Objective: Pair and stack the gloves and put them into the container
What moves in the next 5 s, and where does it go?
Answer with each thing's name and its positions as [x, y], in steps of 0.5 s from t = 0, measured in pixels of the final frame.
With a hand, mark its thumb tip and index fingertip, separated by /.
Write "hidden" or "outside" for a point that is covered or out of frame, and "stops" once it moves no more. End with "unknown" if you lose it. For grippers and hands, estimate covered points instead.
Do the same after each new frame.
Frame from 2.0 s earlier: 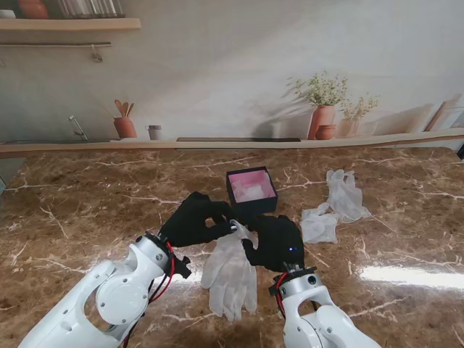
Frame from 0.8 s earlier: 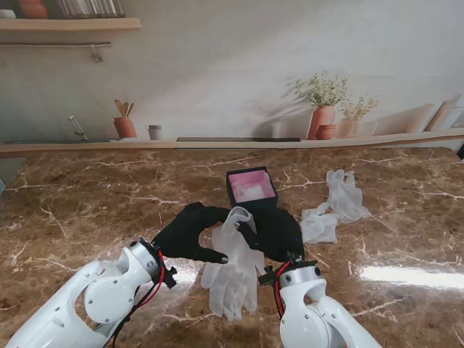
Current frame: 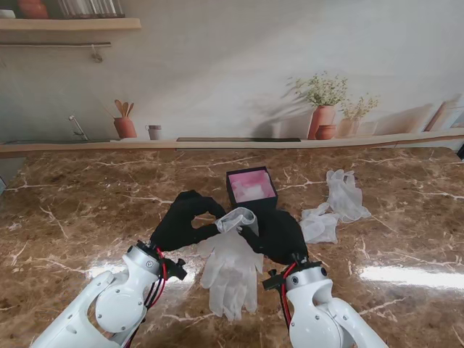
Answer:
translucent white glove: [233, 243] [232, 263] [223, 297] [228, 293] [228, 282] [226, 279] [227, 277] stops
left black robot hand: [219, 229]/[224, 215] [215, 252]/[217, 239] [206, 286]/[203, 272] [207, 274]/[204, 261] [211, 255]/[208, 242] [214, 246]/[212, 231] [220, 244]/[216, 230] [215, 241]/[215, 224] [213, 232]/[210, 212] [210, 229]/[207, 207] [208, 228]/[205, 207]
right black robot hand: [239, 229]/[249, 216] [241, 249]/[251, 231] [229, 282]/[237, 262] [226, 266]/[233, 249] [228, 253]/[236, 237] [233, 250]/[241, 235] [241, 250]/[247, 234] [246, 248]/[256, 235] [240, 249]/[244, 228] [238, 252]/[238, 230] [238, 250]/[236, 233]

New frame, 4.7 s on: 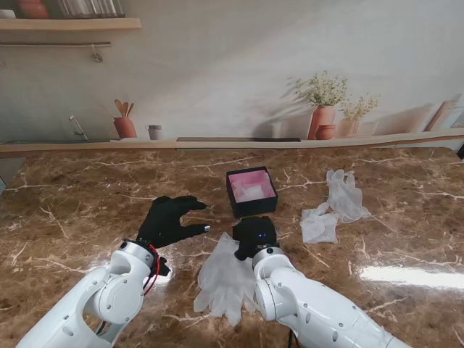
translucent white glove: [230, 276] [231, 271] [235, 264] [237, 267] [236, 273] stops
translucent white glove: [228, 278] [230, 271] [235, 264] [236, 264] [235, 270] [235, 270] [236, 270] [236, 271] stops
right black robot hand: [237, 254]/[235, 236] [239, 246]/[237, 231] [243, 241]/[240, 230] [242, 256]/[238, 246] [236, 284]/[230, 275] [236, 262]/[226, 256] [233, 253]/[213, 246] [231, 262]/[199, 247] [233, 269]/[200, 251] [235, 267]/[210, 255] [237, 265]/[220, 258]

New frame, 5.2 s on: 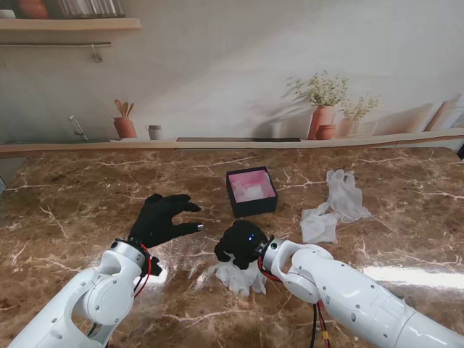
translucent white glove: [239, 274] [245, 270] [247, 272] [247, 273] [247, 273] [245, 274] [245, 277] [248, 232] [251, 194] [251, 187] [251, 188]
translucent white glove: [239, 273] [245, 269] [247, 271] [247, 273] [247, 272] [245, 274] [245, 277] [248, 232] [251, 194] [251, 187] [251, 188]
right black robot hand: [236, 264]/[221, 259] [251, 259]/[238, 255] [262, 272]/[250, 266] [261, 276]/[248, 261] [254, 269]/[238, 239] [256, 281]/[237, 257] [255, 278]/[241, 267] [258, 232]/[245, 221] [262, 194]/[249, 182] [263, 184]/[248, 172] [263, 185]/[247, 174]

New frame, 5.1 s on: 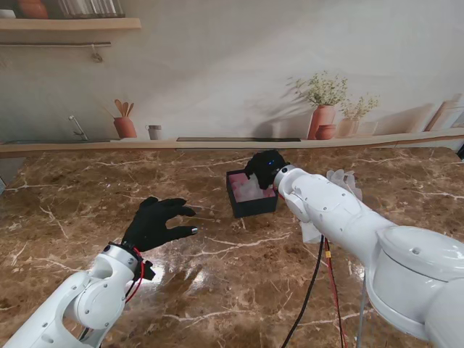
left black robot hand: [196, 231]/[195, 214] [196, 231]/[195, 214] [196, 231]/[195, 214] [197, 230]/[195, 214] [197, 230]/[196, 214] [197, 230]/[195, 214] [196, 229]/[194, 213] [195, 229]/[193, 212] [199, 226]/[197, 208] [203, 223]/[202, 202] [203, 221]/[202, 200]
right black robot hand: [262, 186]/[247, 175] [260, 191]/[244, 179] [256, 179]/[246, 166] [257, 176]/[250, 164] [259, 185]/[252, 176] [254, 188]/[244, 178] [251, 190]/[242, 179] [249, 190]/[241, 175] [272, 194]/[271, 175] [306, 203]/[310, 185] [334, 219]/[341, 202]

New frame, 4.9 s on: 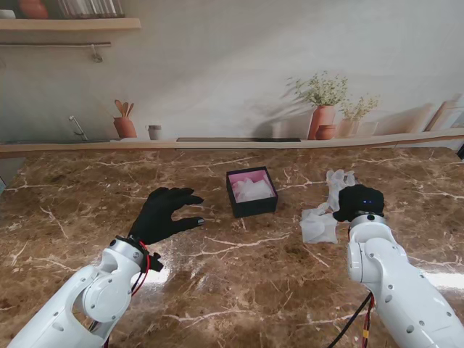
translucent white glove: [319, 225] [319, 225] [317, 225] [311, 224] [312, 219] [310, 214] [296, 207] [249, 215] [235, 219] [232, 215] [233, 217]
left black robot hand: [203, 221]/[202, 201] [201, 217]/[200, 198] [201, 218]/[200, 198] [202, 219]/[202, 199] [206, 220]/[207, 200] [211, 222]/[213, 201] [223, 220]/[226, 199] [234, 227]/[234, 196] [230, 215]/[228, 199] [229, 214]/[223, 199] [229, 216]/[222, 200]
right black robot hand: [334, 215]/[341, 199] [330, 236]/[341, 221] [325, 235]/[332, 218] [325, 229]/[325, 216] [326, 218]/[324, 207] [325, 207]/[321, 198] [311, 191]/[307, 182] [264, 199]/[258, 191] [257, 218]/[246, 200] [261, 224]/[264, 192] [251, 215]/[255, 192]

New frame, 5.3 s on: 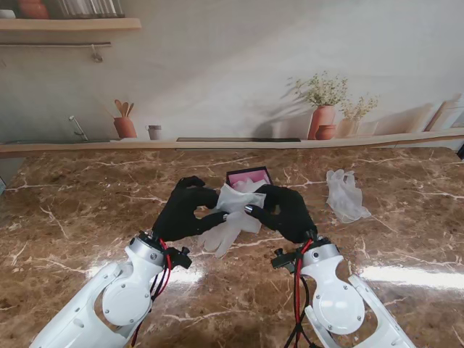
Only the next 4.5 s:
translucent white glove: [233, 217] [239, 229] [230, 274] [225, 298] [225, 289] [224, 278] stops
left black robot hand: [227, 216]/[220, 201] [225, 222]/[217, 203] [215, 270]/[209, 251] [212, 293]/[206, 275] [213, 276]/[209, 258] [213, 257]/[210, 240] [211, 252]/[211, 237] [211, 239]/[209, 218] [211, 224]/[207, 196] [211, 217]/[206, 190]
right black robot hand: [246, 209]/[255, 193] [245, 212]/[254, 195] [241, 258]/[247, 241] [238, 279]/[243, 262] [236, 262]/[243, 246] [236, 245]/[243, 230] [237, 243]/[243, 229] [268, 218]/[276, 203] [306, 195]/[316, 179] [337, 195]/[350, 177]

